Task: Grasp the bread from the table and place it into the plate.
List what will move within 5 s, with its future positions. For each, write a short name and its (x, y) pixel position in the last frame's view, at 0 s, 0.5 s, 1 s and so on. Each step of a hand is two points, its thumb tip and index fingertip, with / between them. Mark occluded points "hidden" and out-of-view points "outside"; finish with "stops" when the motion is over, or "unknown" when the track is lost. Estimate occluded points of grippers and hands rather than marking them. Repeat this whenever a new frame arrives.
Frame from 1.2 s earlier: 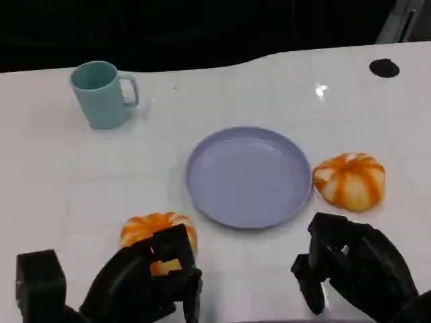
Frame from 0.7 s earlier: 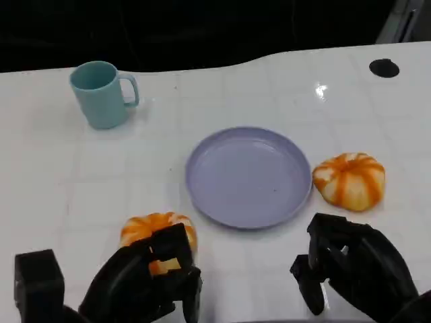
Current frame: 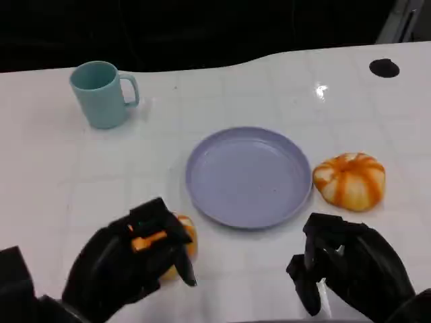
orange striped bread roll: (158, 246) (158, 246) (158, 246) (158, 246) (158, 244) (158, 243) (145, 227) (154, 191) (189, 167) (224, 153) (243, 162)
left black robot hand: (185, 243)/(193, 283) (167, 267)/(184, 208) (154, 278)/(179, 201) (146, 283)/(176, 210) (146, 276)/(171, 215) (146, 269)/(167, 219) (133, 254)/(150, 207) (140, 224)/(152, 173) (172, 200)/(186, 149) (204, 183)/(223, 135) (214, 188)/(249, 147)
right black robot hand: (290, 269)/(313, 313) (290, 269)/(313, 313) (290, 269)/(312, 314) (290, 270)/(313, 314) (290, 271)/(313, 315) (290, 272)/(313, 316) (290, 272)/(313, 316) (290, 272)/(313, 316) (290, 273)/(313, 318) (290, 275)/(313, 319) (289, 278)/(312, 322)

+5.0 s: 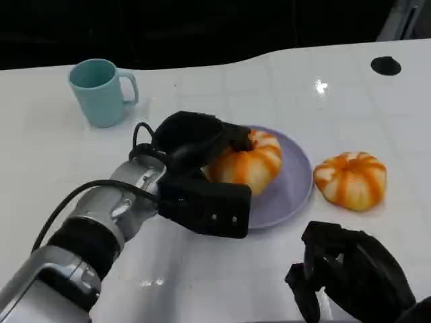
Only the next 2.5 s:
left black robot hand: (214, 188)/(249, 147) (220, 186)/(244, 131) (231, 191)/(245, 142) (223, 194)/(219, 184) (203, 250)/(199, 298) (203, 268)/(201, 320)

